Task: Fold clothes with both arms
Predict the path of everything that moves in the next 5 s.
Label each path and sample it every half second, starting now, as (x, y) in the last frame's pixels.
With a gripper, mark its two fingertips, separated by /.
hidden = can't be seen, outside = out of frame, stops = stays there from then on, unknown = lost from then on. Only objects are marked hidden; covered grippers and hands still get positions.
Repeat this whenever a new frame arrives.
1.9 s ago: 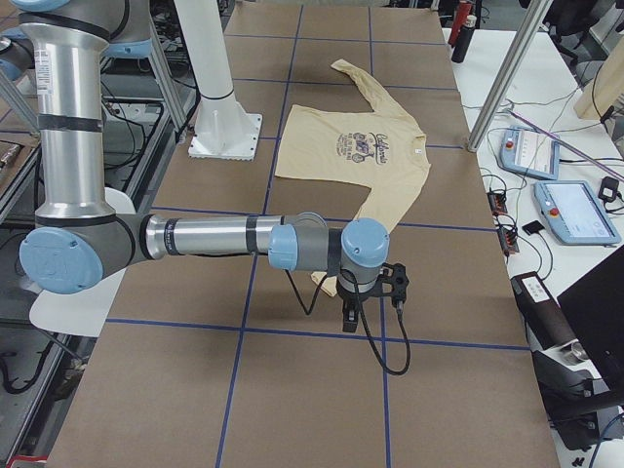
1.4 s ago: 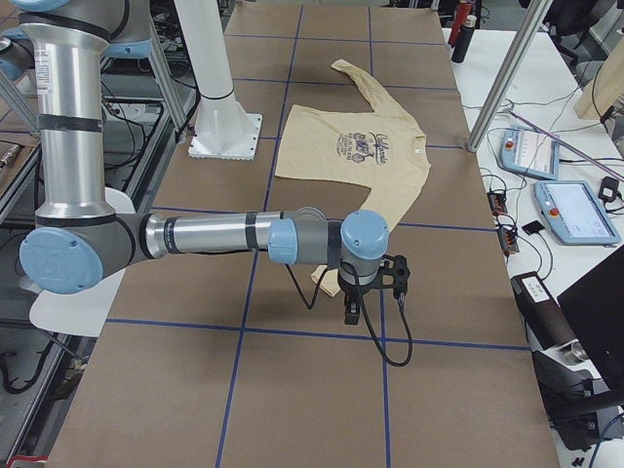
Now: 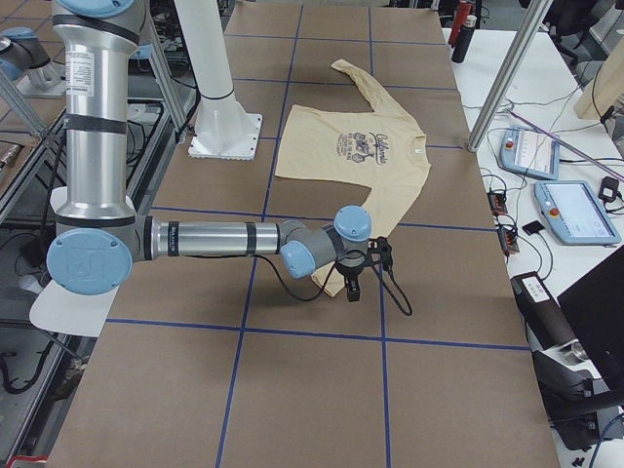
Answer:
robot's right gripper: (345, 269)/(351, 297) (334, 262)/(340, 288) (323, 268)/(329, 293) (321, 273)/(326, 298) (321, 274)/(326, 299) (321, 279)/(325, 298) (323, 282)/(324, 288) (329, 278)/(329, 279) (338, 259)/(339, 260) (357, 202)/(357, 203) (380, 122)/(380, 123)

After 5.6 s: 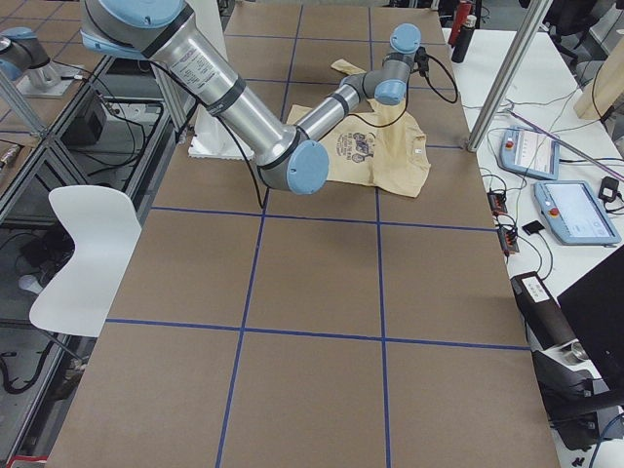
robot's left gripper: outside outside outside outside outside/(371, 9) (358, 31)/(359, 40) (343, 53)/(345, 61) (341, 56)/(343, 64) stops
robot's right gripper: (386, 88)/(386, 89) (376, 102)/(376, 103) (375, 94)/(376, 99) (376, 85)/(380, 103) (374, 88)/(376, 106) (366, 110)/(369, 128) (360, 120)/(364, 139) stops

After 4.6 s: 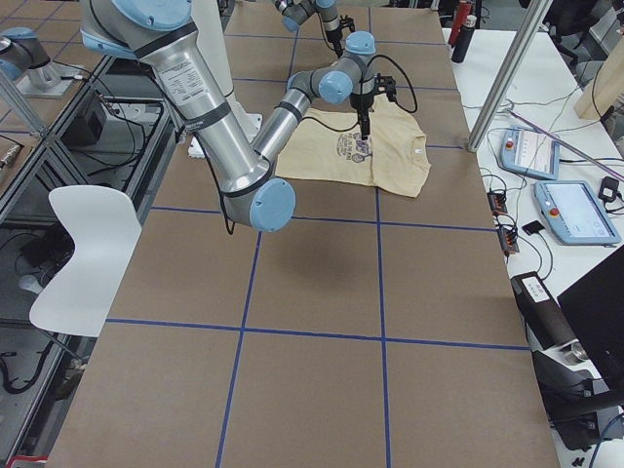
robot's left gripper: (340, 58)/(342, 66) (339, 59)/(342, 66) (339, 59)/(341, 66) (339, 60)/(341, 66) (339, 60)/(340, 66) (339, 61)/(340, 66) (339, 64)/(340, 64) (338, 62)/(338, 62) (345, 57)/(345, 57) (366, 45)/(367, 45) (382, 63)/(382, 63)
robot's right gripper: (360, 121)/(364, 139) (362, 120)/(366, 139) (363, 120)/(367, 139) (363, 121)/(367, 139) (364, 121)/(368, 140) (364, 121)/(368, 140) (365, 121)/(369, 140) (366, 124)/(369, 143) (359, 143)/(361, 163) (350, 175)/(351, 196) (347, 188)/(349, 209)

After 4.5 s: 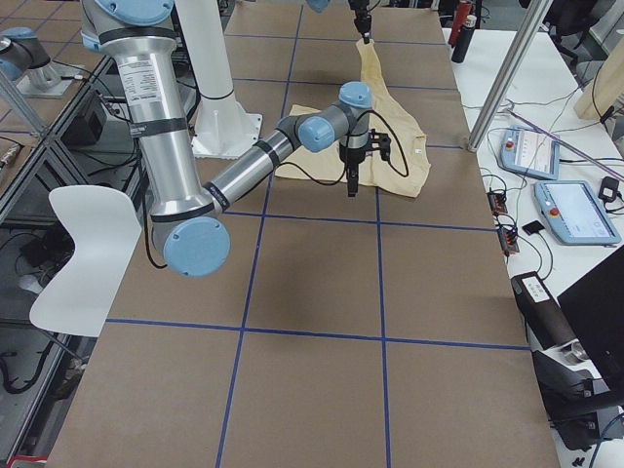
robot's left gripper: (366, 45)/(367, 45) (382, 63)/(382, 63) (375, 117)/(376, 117) (372, 140)/(372, 140) (362, 144)/(363, 145) (359, 138)/(355, 142) (351, 120)/(347, 126) (343, 92)/(339, 99) (339, 73)/(335, 80) stops
robot's right gripper: (350, 175)/(351, 196) (347, 188)/(349, 209) (348, 187)/(349, 209) (349, 186)/(350, 208) (350, 185)/(352, 207) (353, 181)/(354, 203) (352, 165)/(353, 187) (327, 154)/(325, 175) (297, 155)/(295, 173) (287, 163)/(285, 180) (282, 166)/(280, 180)

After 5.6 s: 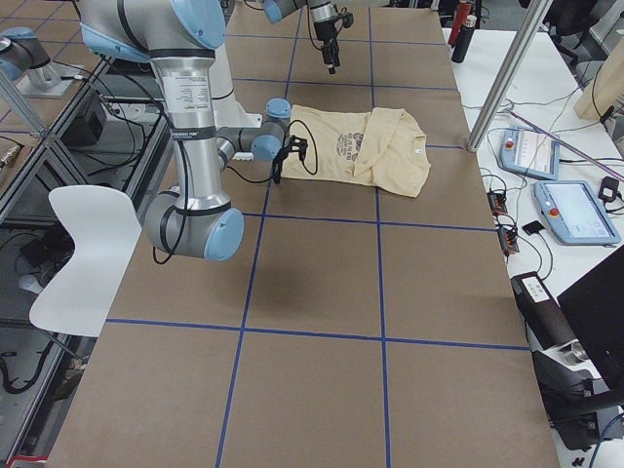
robot's left gripper: (338, 68)/(333, 75) (337, 66)/(332, 73) (337, 66)/(332, 74) (329, 72)/(326, 80) (299, 95)/(298, 106) (292, 103)/(291, 114) (292, 106)/(292, 116) (293, 107)/(293, 115) (294, 107)/(294, 114) stops
robot's right gripper: (279, 172)/(277, 182) (278, 175)/(277, 180) (277, 175)/(277, 175) (278, 167)/(278, 168) (282, 163)/(282, 164) (285, 158)/(285, 159) (287, 158)/(287, 158) stops

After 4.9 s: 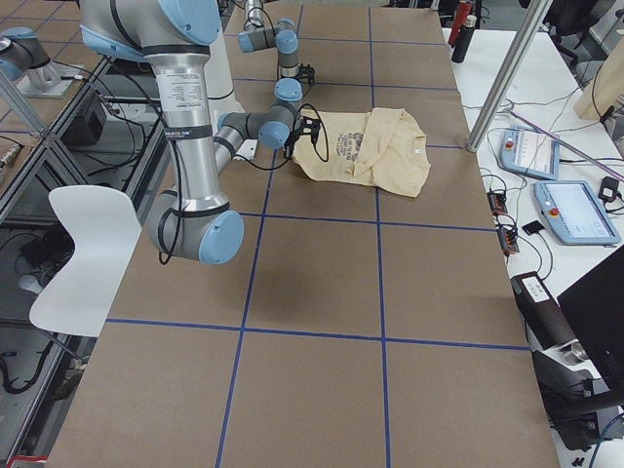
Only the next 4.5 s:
pale yellow long-sleeve shirt: (361, 149) (362, 148) (353, 145) (345, 142) (345, 142) (352, 143) (359, 144) (365, 146) stops
robot's left gripper: (293, 109)/(293, 110) (291, 101)/(291, 102) (284, 87)/(284, 87) (277, 76)/(277, 76) (278, 76)/(278, 76) (311, 67)/(311, 67) (348, 73)/(348, 73) (373, 80)/(374, 80) (384, 93)/(384, 93) (387, 102)/(387, 103)
robot's right gripper: (290, 158)/(290, 158) (291, 155)/(291, 156) (279, 149)/(279, 149) (262, 144)/(262, 144) (280, 144)/(280, 144) (309, 142)/(309, 142) (337, 140)/(337, 140) (367, 144)/(367, 144) (382, 150)/(382, 150) (390, 162)/(390, 162)

